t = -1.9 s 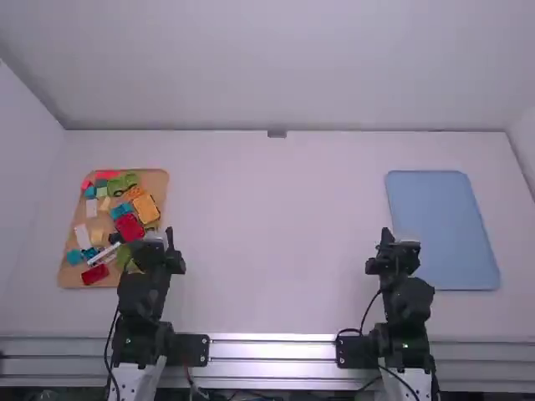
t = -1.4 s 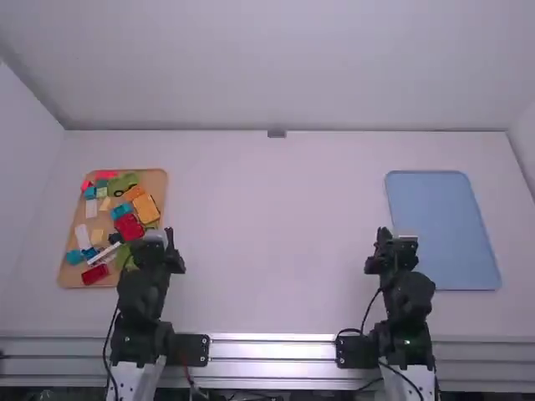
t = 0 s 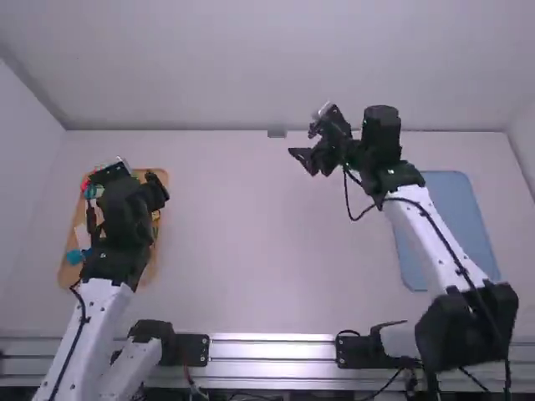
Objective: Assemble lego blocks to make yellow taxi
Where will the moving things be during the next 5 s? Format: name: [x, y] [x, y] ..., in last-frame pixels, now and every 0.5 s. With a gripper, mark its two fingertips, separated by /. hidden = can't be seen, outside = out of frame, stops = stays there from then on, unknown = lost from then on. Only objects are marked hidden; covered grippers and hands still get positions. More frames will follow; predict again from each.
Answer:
orange lego car base: [146, 209] [146, 209] [146, 209] [146, 209] [146, 209] [146, 209] [146, 209] [158, 200] [172, 190] [186, 179] [237, 211]
robot's left gripper: [119, 188]/[150, 174] [91, 200]/[125, 173] [54, 216]/[83, 183] [90, 177]/[122, 155] [124, 193]/[154, 179] [139, 214]/[161, 204] [138, 217]/[162, 206] [137, 216]/[160, 205] [141, 219]/[155, 212] [154, 189]/[173, 185] [239, 218]/[250, 233]
robot's right gripper: [292, 149]/[312, 126] [253, 161]/[264, 130] [248, 162]/[257, 129] [247, 161]/[257, 129] [247, 161]/[257, 129] [249, 158]/[262, 127] [250, 158]/[262, 127] [250, 159]/[262, 129] [250, 159]/[262, 129] [258, 154]/[272, 124] [283, 146]/[293, 118]

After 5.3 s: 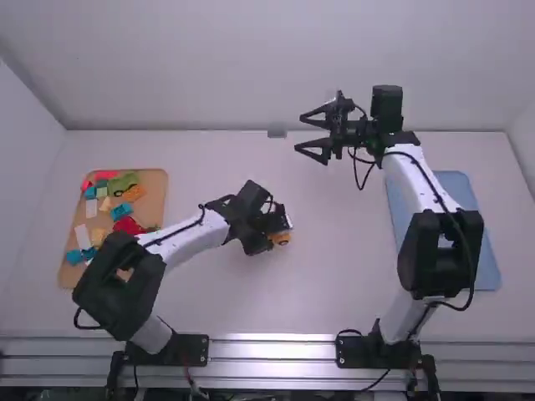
robot's left gripper: [263, 227]/[269, 245] [263, 240]/[265, 259] [266, 233]/[267, 257] [260, 214]/[268, 246] [184, 174]/[221, 186] [73, 218]/[111, 189] [48, 223]/[79, 190] [57, 224]/[87, 195] [58, 232]/[93, 214] [68, 220]/[96, 221] [83, 225]/[104, 226]
robot's right gripper: [295, 147]/[300, 118] [289, 151]/[292, 121] [289, 151]/[292, 122] [289, 150]/[292, 122] [264, 153]/[271, 121] [259, 150]/[267, 117] [259, 159]/[265, 127] [260, 167]/[264, 135] [255, 164]/[260, 131] stops

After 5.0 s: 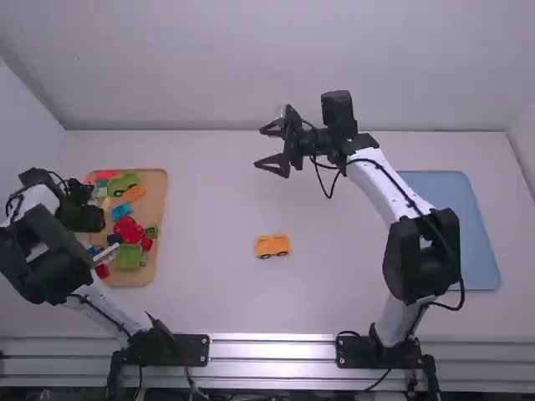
yellow square lego brick: [98, 236] [98, 236] hidden hidden hidden hidden hidden hidden [235, 240] stops
robot's left gripper: [83, 225]/[104, 226] [91, 233]/[111, 233] [95, 238]/[110, 237] [95, 240]/[104, 238] [97, 212]/[107, 210] [216, 210]/[221, 218] [231, 236]/[232, 246] [235, 244]/[235, 253] [234, 225]/[235, 257] [229, 205]/[228, 239] [232, 210]/[233, 245]
robot's right gripper: [255, 163]/[261, 131] [255, 163]/[261, 131] [255, 163]/[261, 131] [256, 163]/[261, 131] [261, 160]/[267, 128] [266, 157]/[272, 126] [281, 153]/[286, 123] [276, 156]/[280, 125] [276, 155]/[279, 123] [277, 152]/[281, 118] [278, 155]/[281, 124]

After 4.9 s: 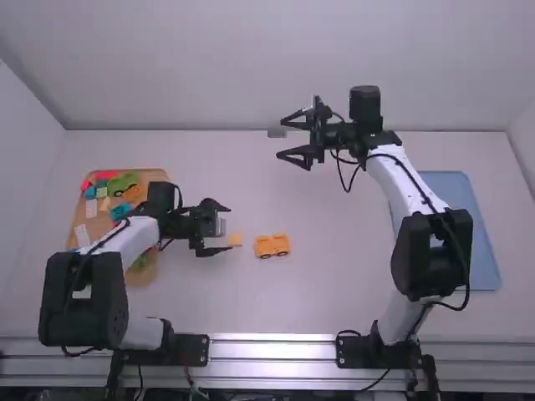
yellow square lego brick: [235, 240] [235, 240] [235, 239] [235, 237] [235, 237] [236, 237] [237, 237] [247, 238] [255, 239] [259, 241] [261, 244]
robot's left gripper: [231, 212]/[232, 247] [234, 222]/[236, 253] [234, 228]/[236, 249] [234, 229]/[235, 244] [233, 223]/[236, 252] [235, 233]/[236, 244] [237, 236]/[238, 245] [244, 231]/[243, 241] [259, 232]/[259, 242] [263, 235]/[263, 244] [259, 240]/[260, 250]
robot's right gripper: [278, 154]/[281, 122] [281, 173]/[283, 143] [284, 189]/[283, 155] [286, 202]/[284, 169] [285, 203]/[282, 169] [285, 203]/[282, 169] [286, 204]/[283, 171] [280, 246]/[277, 212] [276, 262]/[274, 231] [277, 259]/[275, 237] [276, 260]/[274, 238]

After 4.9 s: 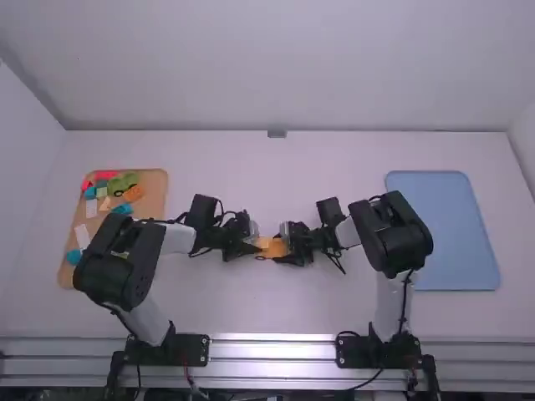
orange lego car base: [270, 248] [271, 251] [270, 251] [268, 250] [268, 249] [271, 244] [274, 239] [272, 237] [272, 239] stops
robot's right gripper: [275, 259]/[274, 238] [277, 264]/[275, 242] [273, 264]/[272, 234] [267, 261]/[273, 229] [266, 259]/[272, 231] [269, 254]/[272, 236] [276, 248]/[277, 230] stops

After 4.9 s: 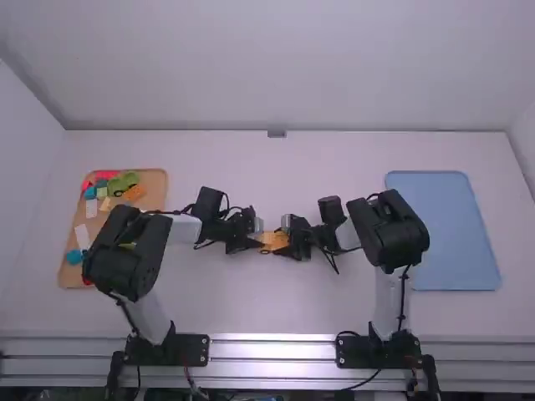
robot's left gripper: [264, 235]/[264, 244] [264, 236]/[264, 245] [266, 237]/[266, 246] [266, 235]/[266, 244] [265, 237]/[266, 246] [265, 236]/[266, 245] [265, 236]/[265, 245] [265, 231]/[265, 247] [266, 221]/[267, 250] [268, 234]/[268, 234] [266, 240]/[266, 240]

